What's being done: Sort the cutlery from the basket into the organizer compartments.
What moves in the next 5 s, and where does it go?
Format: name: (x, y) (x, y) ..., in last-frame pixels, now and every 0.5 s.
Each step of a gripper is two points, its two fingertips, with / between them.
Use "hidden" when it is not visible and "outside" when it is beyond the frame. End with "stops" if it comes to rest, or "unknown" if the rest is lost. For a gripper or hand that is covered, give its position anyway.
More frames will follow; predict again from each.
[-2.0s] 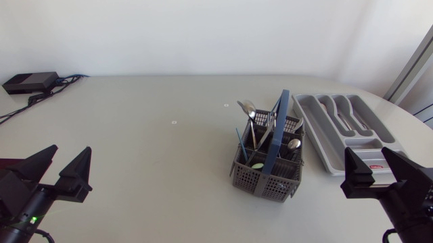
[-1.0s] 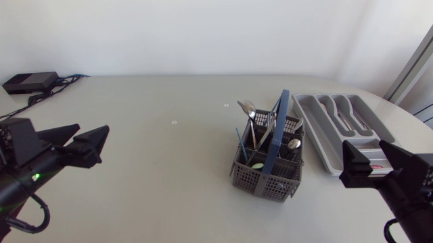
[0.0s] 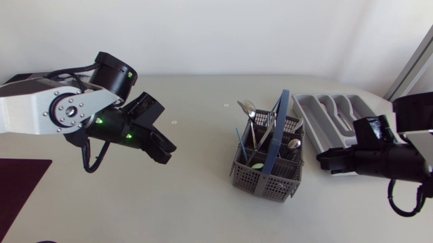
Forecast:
gray cutlery basket with blue handle: (268, 151) (248, 148) (245, 148) (245, 148) (229, 148) (212, 147) (205, 142) (207, 138) stops
small white spoon: (292, 132) hidden hidden (283, 143) (265, 150) (247, 156) (239, 155) (240, 151) stops
small metal spoon: (290, 151) (267, 154) (261, 155) (261, 155) (236, 157) (214, 157) (204, 152) (206, 148) stops
robot's left gripper: (166, 146)/(175, 154) (163, 147)/(164, 147) (173, 158)/(174, 158) (198, 176)/(198, 176) (190, 162)/(190, 162) (171, 149)/(171, 149) (173, 136)/(173, 136) (174, 135)/(174, 135) (153, 126)/(154, 127) (172, 134)/(174, 137) (221, 137)/(225, 144)
robot's right gripper: (315, 159)/(326, 158) (263, 179)/(264, 178) (296, 140)/(297, 140) (307, 145)/(307, 145) (274, 145)/(275, 145) (253, 150)/(254, 150) (248, 140)/(248, 140) (247, 135)/(248, 135) (259, 135)/(269, 132) (265, 149)/(286, 138) (271, 156)/(295, 143)

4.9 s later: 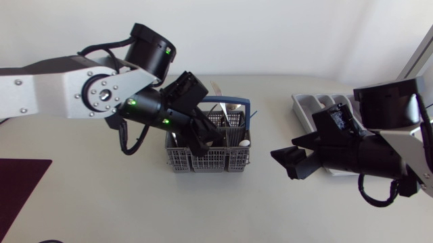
small white spoon: (241, 149) hidden hidden hidden hidden hidden (239, 145) (236, 104) (243, 110) (260, 150) (266, 163)
robot's left gripper: (216, 135)/(221, 143) (236, 136)/(242, 143) (240, 142)/(247, 152) (243, 141)/(250, 151) (245, 142)/(249, 149) (245, 147)/(246, 150) (241, 145)/(241, 145) (236, 109)/(236, 109) (243, 104)/(243, 104) (263, 151)/(263, 151) (269, 164)/(269, 164)
robot's right gripper: (270, 155)/(293, 143) (276, 160)/(300, 148) (277, 159)/(301, 147) (277, 162)/(301, 150) (278, 163)/(302, 151) (279, 163)/(303, 151) (279, 164)/(303, 151) (279, 162)/(303, 149) (280, 161)/(304, 138) (265, 174)/(284, 141) (263, 178)/(272, 159)

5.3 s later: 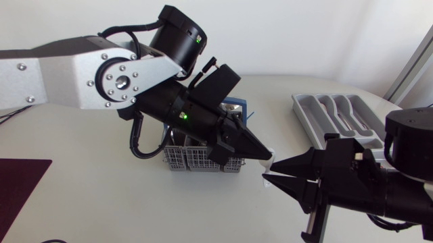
small white spoon: (267, 167) (280, 166) (298, 164) (332, 157) (366, 151) (385, 150) (380, 157) (375, 164) stops
robot's left gripper: (269, 164)/(269, 164) (264, 160)/(268, 166) (220, 81)/(235, 91) (200, 112)/(214, 129) (198, 122)/(211, 141) (196, 124)/(210, 143) (194, 127)/(207, 147) (185, 126)/(199, 146) (177, 138)/(189, 159) (173, 136)/(184, 157) (167, 135)/(178, 155)
robot's right gripper: (262, 178)/(265, 169) (261, 179)/(261, 178) (298, 163)/(298, 163) (358, 147)/(358, 147) (379, 150)/(379, 150) (384, 153)/(384, 153) (379, 163)/(386, 154) (383, 157)/(401, 140) (317, 145)/(337, 129) (252, 141)/(271, 131) (216, 144)/(236, 137)

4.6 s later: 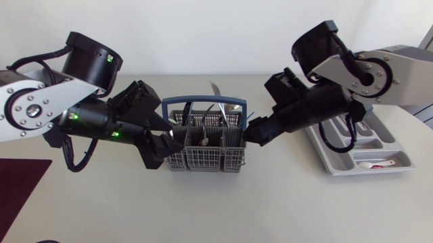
robot's left gripper: (172, 134)/(183, 155) (167, 137)/(178, 157) (166, 133)/(178, 153) (167, 137)/(178, 158) (167, 138)/(178, 159) (164, 140)/(175, 160) (160, 139)/(170, 160) (156, 143)/(166, 164) stops
robot's right gripper: (242, 140)/(261, 131) (211, 145)/(232, 139) (205, 135)/(225, 132) (197, 142)/(214, 140) (192, 144)/(206, 143) (187, 141)/(195, 141) (191, 145)/(198, 144) (193, 145)/(199, 144) (195, 145)/(198, 144) (195, 144)/(197, 143) (191, 140)/(199, 137)

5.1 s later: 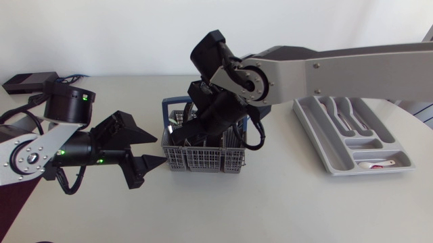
robot's left gripper: (157, 145)/(167, 166) (158, 147)/(167, 168) (157, 149)/(166, 170) (156, 149)/(166, 170) (156, 150)/(165, 172) (156, 151)/(166, 172) stops
robot's right gripper: (188, 141)/(197, 138) (186, 147)/(194, 144) (184, 148)/(191, 144) (183, 144)/(190, 141) (184, 144)/(191, 141) (187, 144)/(191, 143) (190, 145)/(191, 144) (192, 144)/(192, 144) (189, 139)/(189, 139) (189, 131)/(189, 131) (192, 102)/(193, 102)

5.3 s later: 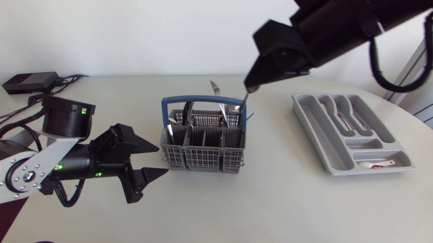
small metal spoon: (246, 98) (342, 133) (362, 149) (382, 165) stops
robot's left gripper: (159, 154)/(168, 177) (164, 152)/(173, 176) (162, 150)/(172, 174) (167, 147)/(178, 169) (168, 140)/(183, 159) (169, 133)/(184, 151) (175, 120)/(193, 136) (182, 128)/(198, 139) (183, 125)/(199, 133) (192, 125)/(197, 128) (193, 134)/(194, 134)
robot's right gripper: (245, 87)/(246, 87) (344, 127)/(345, 127) (381, 149)/(382, 149) (383, 161)/(383, 161) (376, 162)/(380, 162) (368, 159)/(385, 158) (363, 131)/(386, 131) (338, 130)/(358, 132) (332, 137)/(351, 138) (328, 140)/(346, 141) (326, 138)/(346, 139)

